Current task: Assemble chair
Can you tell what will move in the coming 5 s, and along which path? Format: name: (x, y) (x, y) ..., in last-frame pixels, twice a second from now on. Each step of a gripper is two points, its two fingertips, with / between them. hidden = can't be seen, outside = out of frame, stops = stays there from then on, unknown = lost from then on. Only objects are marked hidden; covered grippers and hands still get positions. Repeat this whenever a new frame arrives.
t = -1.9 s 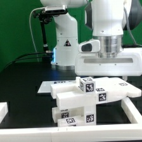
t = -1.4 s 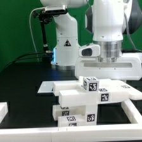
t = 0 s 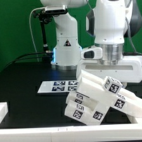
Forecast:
white chair assembly: (100, 100) (100, 100) (100, 100) (100, 100) (100, 100) (100, 100) (100, 100) (100, 100) (96, 98) stops
white tagged cube nut: hidden hidden hidden (103, 69) (104, 67) (101, 58) (97, 59) (89, 64) (77, 75) (75, 73) (82, 63)
gripper: (98, 94)/(118, 94) (102, 95)/(114, 95) (102, 95)/(114, 95) (98, 71)/(111, 71) (97, 65)/(111, 64) (94, 57)/(108, 56) (90, 58)/(104, 58) (82, 62)/(96, 61) (70, 73)/(84, 73) (68, 72)/(82, 72) (74, 62)/(89, 61)

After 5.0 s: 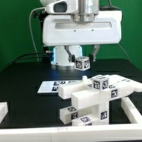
white tagged cube nut: (82, 63) (85, 71) (84, 74) (84, 74) (82, 74) (82, 74) (82, 74) (83, 73) (85, 73) (86, 72) (86, 72)
gripper: (74, 62)/(89, 61) (77, 69)/(91, 69) (77, 72)/(92, 71) (77, 72)/(92, 71) (73, 73)/(96, 72) (71, 70)/(94, 68) (70, 73)/(94, 70) (72, 73)/(96, 71) (73, 73)/(95, 71) (79, 73)/(89, 71) (79, 73)/(89, 71)

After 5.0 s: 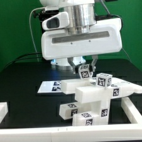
white tagged cube nut: (86, 72) (87, 72) (89, 73) (89, 73) (89, 73) (89, 73) (90, 73) (92, 72) (93, 73) (95, 73) (95, 73)
gripper: (79, 73)/(89, 71) (79, 72)/(89, 72) (80, 72)/(87, 73) (77, 72)/(92, 74) (77, 68)/(101, 65) (79, 72)/(102, 68) (82, 72)/(100, 69) (86, 71)/(96, 70) (89, 70)/(97, 72) (88, 70)/(100, 72) (83, 70)/(107, 68)

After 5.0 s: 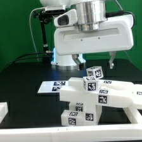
white chair assembly: (97, 100) (97, 100) (96, 99) (96, 100) (96, 100) (96, 100) (96, 100) (96, 100) (98, 98) (99, 98) (101, 97)
white tagged cube nut: (95, 73) (95, 73) (96, 73) (97, 73) (98, 73) (98, 73) (98, 73) (98, 73) (104, 72) (104, 72) (106, 72)
gripper: (83, 70)/(107, 68) (84, 75)/(107, 72) (91, 74)/(101, 73) (91, 74)/(101, 74) (88, 74)/(104, 75) (87, 74)/(112, 72) (91, 76)/(111, 73) (95, 76)/(113, 73) (99, 75)/(110, 73) (100, 75)/(109, 74) (100, 75)/(109, 75)

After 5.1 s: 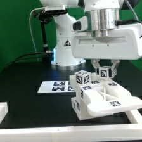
white chair assembly: (101, 97) (102, 97) (102, 97) (102, 97) (102, 97) (103, 97) (102, 97) (102, 97) (102, 97) (100, 98) (97, 97)
white tagged cube nut: (106, 72) (108, 72) (109, 73) (109, 73) (109, 72) (109, 72) (110, 73) (111, 73) (112, 74) (112, 74) (110, 74)
gripper: (101, 75)/(110, 75) (100, 74)/(116, 75) (99, 76)/(123, 74) (98, 76)/(120, 73) (104, 75)/(114, 74) (104, 75)/(113, 75) (106, 74)/(115, 75) (100, 76)/(124, 75) (102, 78)/(125, 75) (108, 76)/(118, 76) (113, 76)/(118, 77)

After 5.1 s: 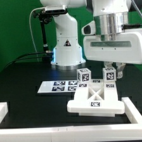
white chair assembly: (96, 97) (96, 96) (96, 96) (96, 96) (96, 96) (96, 96) (95, 96) (95, 96) (97, 96) (99, 96) (100, 96)
white tagged cube nut: (109, 74) (109, 75) (110, 74) (110, 74) (110, 74) (110, 74) (110, 75) (111, 75) (113, 75) (115, 75) (116, 75)
gripper: (113, 77)/(118, 77) (112, 77)/(120, 78) (107, 72)/(130, 71) (103, 70)/(127, 67) (103, 73)/(121, 69) (103, 75)/(114, 72) (104, 74)/(113, 73) (104, 74)/(114, 74) (108, 74)/(118, 73) (111, 73)/(119, 73) (111, 73)/(121, 73)

